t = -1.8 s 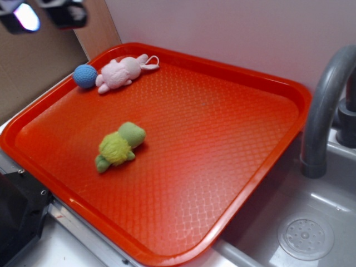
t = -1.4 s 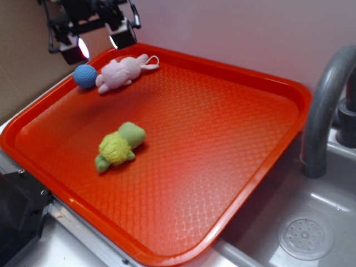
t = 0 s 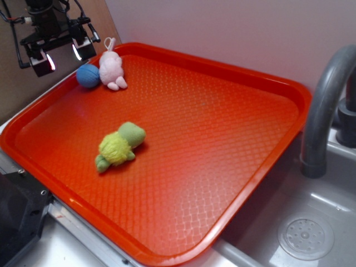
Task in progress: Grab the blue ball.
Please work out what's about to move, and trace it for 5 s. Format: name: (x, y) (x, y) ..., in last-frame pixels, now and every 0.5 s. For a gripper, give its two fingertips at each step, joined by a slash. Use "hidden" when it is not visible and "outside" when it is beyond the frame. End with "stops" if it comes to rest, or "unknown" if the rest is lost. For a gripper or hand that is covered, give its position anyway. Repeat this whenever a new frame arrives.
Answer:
blue ball: (88, 76) (90, 75) (88, 76) (85, 74) (87, 73) (87, 72) (87, 71) (95, 65) (99, 62) stops
pink plush bunny: (112, 68) (114, 68) (116, 68) (119, 65) (123, 61) (126, 58) (123, 57) (125, 55) stops
robot's right gripper: (49, 67)/(82, 55) (57, 76)/(90, 65) (60, 78)/(95, 66) (71, 77)/(105, 65) (87, 73)/(120, 61) (91, 67)/(122, 56) (69, 65)/(103, 52) (40, 46)/(74, 29) (37, 44)/(70, 27) (55, 49)/(87, 33) (75, 54)/(106, 36)

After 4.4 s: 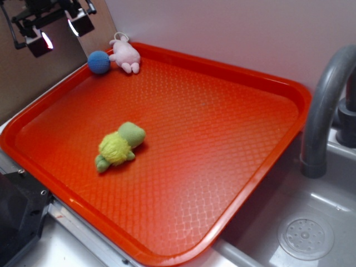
blue ball: (99, 62) (99, 62) (99, 62) (100, 61) (102, 60) (102, 60) stops
robot's right gripper: (49, 48)/(82, 31) (73, 51)/(104, 34) (80, 59)/(111, 43) (84, 61)/(114, 47) (90, 59)/(120, 45) (86, 57)/(115, 45) (92, 53)/(109, 47) (94, 52)/(105, 48) (96, 52)/(104, 48) (95, 52)/(104, 48) (92, 54)/(101, 51)

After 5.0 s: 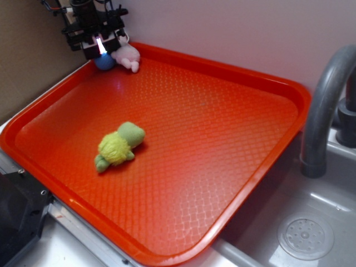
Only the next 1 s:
blue ball: (105, 59) (71, 49) (44, 29)
robot's right gripper: (92, 54)/(101, 51) (42, 27)/(51, 23) (29, 19)/(39, 15)

